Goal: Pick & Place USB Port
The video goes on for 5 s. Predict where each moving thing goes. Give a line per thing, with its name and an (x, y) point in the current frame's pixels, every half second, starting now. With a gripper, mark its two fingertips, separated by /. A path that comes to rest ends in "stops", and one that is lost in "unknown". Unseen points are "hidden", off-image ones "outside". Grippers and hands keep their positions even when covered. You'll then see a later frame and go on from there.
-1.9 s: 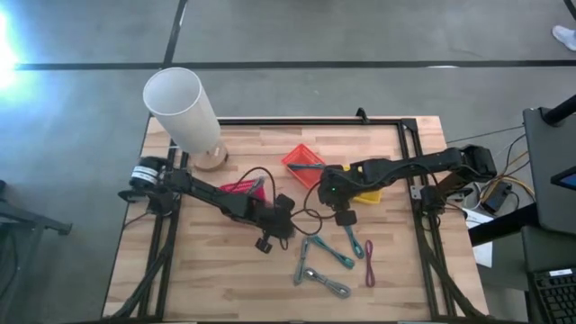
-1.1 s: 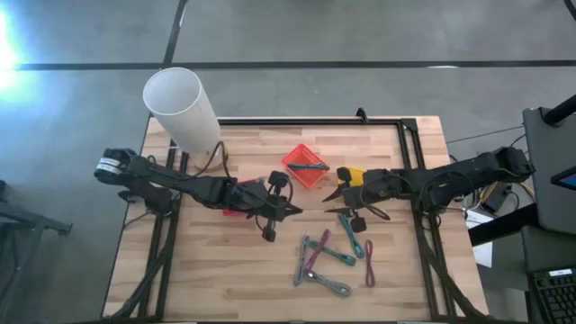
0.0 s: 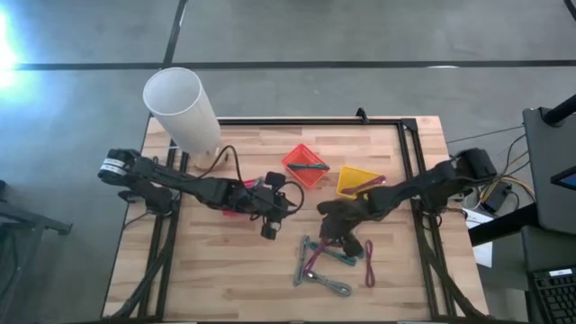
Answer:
purple coiled cable: (317, 252) (322, 245) (327, 237) (336, 222) (352, 194) (358, 184) (357, 184) (357, 184) (358, 184) hidden hidden
robot's left gripper: (296, 204)/(296, 210) (295, 204)/(295, 210) (295, 205)/(294, 210) (295, 205)/(294, 210) (295, 204)/(294, 210) (295, 204)/(294, 210) (295, 204)/(294, 210) (295, 204)/(294, 210) (295, 204)/(294, 210) (295, 214)/(293, 220) (300, 226)/(291, 234)
robot's right gripper: (324, 246)/(320, 239) (324, 249)/(320, 242) (327, 244)/(326, 244) (350, 211)/(350, 211) (373, 182)/(373, 182) (374, 178)/(374, 178) (369, 180)/(368, 178) (362, 187)/(362, 181) (351, 201)/(352, 195) (343, 209)/(343, 201) (339, 208)/(338, 200)

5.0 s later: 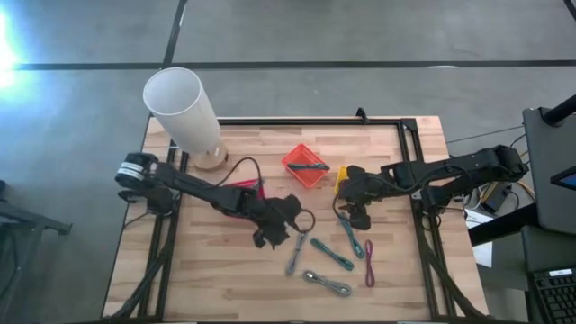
gray coiled cable: (296, 252) (296, 252) (296, 252) (296, 253) (270, 225) (250, 192) (244, 192) stops
robot's left gripper: (300, 226)/(291, 234) (303, 249)/(293, 252) (298, 253)/(290, 254) (289, 244)/(288, 245) (265, 201)/(265, 203) (256, 189)/(257, 190) (245, 186)/(246, 189) (246, 180)/(250, 187) (254, 179)/(258, 186) stops
robot's right gripper: (339, 208)/(338, 200) (336, 208)/(336, 200) (331, 207)/(331, 200) (335, 209)/(336, 204) (331, 203)/(332, 198) (328, 202)/(328, 198) (311, 214)/(310, 209) (314, 236)/(313, 227) (321, 270)/(319, 261) (321, 280)/(320, 272) (318, 287)/(319, 279)

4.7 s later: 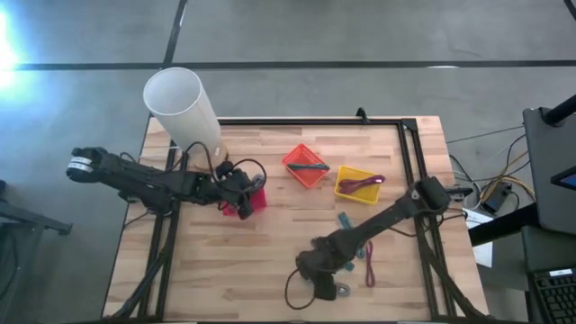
gray coiled cable: (328, 283) (326, 283) (319, 271) (303, 232) (288, 213) (281, 211) (279, 211) (276, 211) (264, 204) (249, 194) (246, 193)
robot's left gripper: (255, 183)/(258, 189) (255, 182)/(258, 189) (255, 182)/(258, 189) (268, 203)/(269, 210) (271, 211)/(270, 218) (278, 209)/(277, 221) (284, 209)/(283, 221) (288, 215)/(288, 216) (284, 217)/(283, 217) (250, 187)/(251, 187) (244, 202)/(244, 202)
robot's right gripper: (319, 283)/(320, 275) (315, 282)/(317, 275) (310, 271)/(310, 271) (300, 221)/(300, 221) (284, 209)/(284, 208) (277, 210)/(277, 210) (275, 209)/(275, 208) (276, 209)/(275, 208) (279, 212)/(278, 204) (291, 219)/(291, 210) (310, 238)/(310, 229)

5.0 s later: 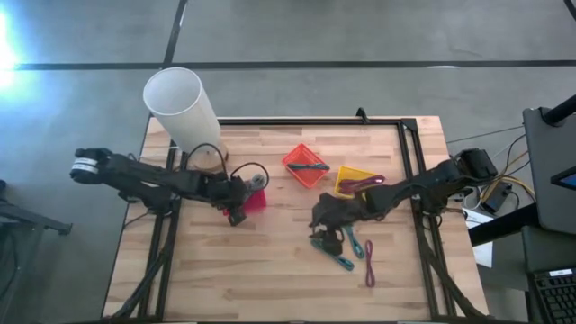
teal coiled cable: (332, 255) (332, 255) (332, 255) (332, 255) (332, 255) (332, 253) (319, 245) (311, 183) (307, 163) stops
robot's left gripper: (244, 201)/(244, 202) (242, 199)/(245, 205) (252, 192)/(255, 197) (255, 198)/(257, 204) (256, 198)/(258, 203) stops
robot's right gripper: (309, 237)/(309, 228) (324, 244)/(325, 235) (327, 245)/(328, 237) (325, 248)/(327, 241) (324, 251)/(325, 244) (324, 254)/(325, 249) (313, 245)/(313, 244) (304, 184)/(305, 183) (299, 157)/(299, 156) (303, 165)/(303, 164) (296, 170)/(297, 166)

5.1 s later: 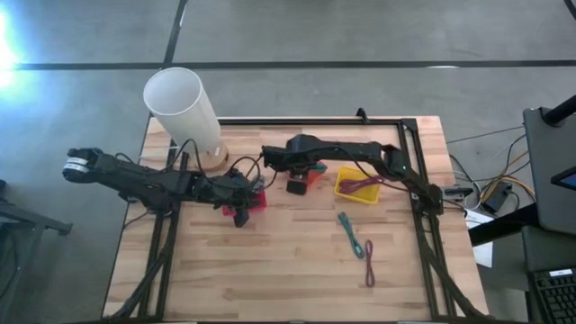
teal coiled cable: (351, 236) (351, 236) (351, 236) (351, 236) (349, 235) (331, 215) (308, 175) (304, 156) (308, 161) (305, 163) hidden
robot's right gripper: (300, 172)/(301, 167) (314, 202)/(315, 194) (340, 237)/(343, 230) (345, 233)/(349, 228) (346, 229)/(349, 226) (322, 225)/(322, 225) (297, 163)/(297, 163) (295, 155)/(295, 154) (304, 162)/(304, 162) (298, 164)/(298, 163) (299, 164)/(300, 159)

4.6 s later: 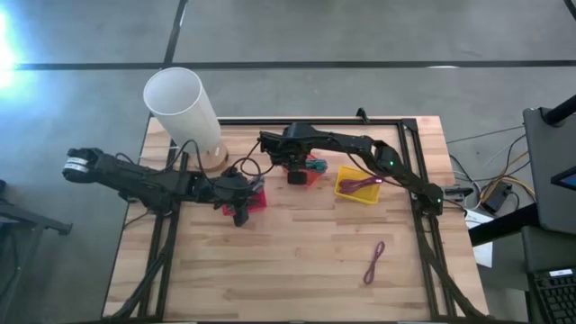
purple coiled cable: (373, 263) (373, 263) (373, 263) (373, 263) (373, 263) (373, 263) (373, 263) (374, 263) (373, 259) (368, 244) (363, 211)
robot's left gripper: (258, 194)/(260, 200) (258, 194)/(260, 200) (258, 194)/(260, 200) (258, 194)/(260, 200) (258, 194)/(260, 200) (267, 189)/(269, 195) (271, 183)/(272, 190) stops
robot's right gripper: (297, 164)/(297, 162) (304, 166)/(305, 160) (305, 180)/(306, 174) (328, 209)/(330, 203) (360, 220)/(365, 217) (369, 245)/(374, 243) (373, 259)/(379, 258) (372, 260)/(378, 260) (373, 259)/(375, 258) (359, 245)/(359, 245) (350, 187)/(350, 187)

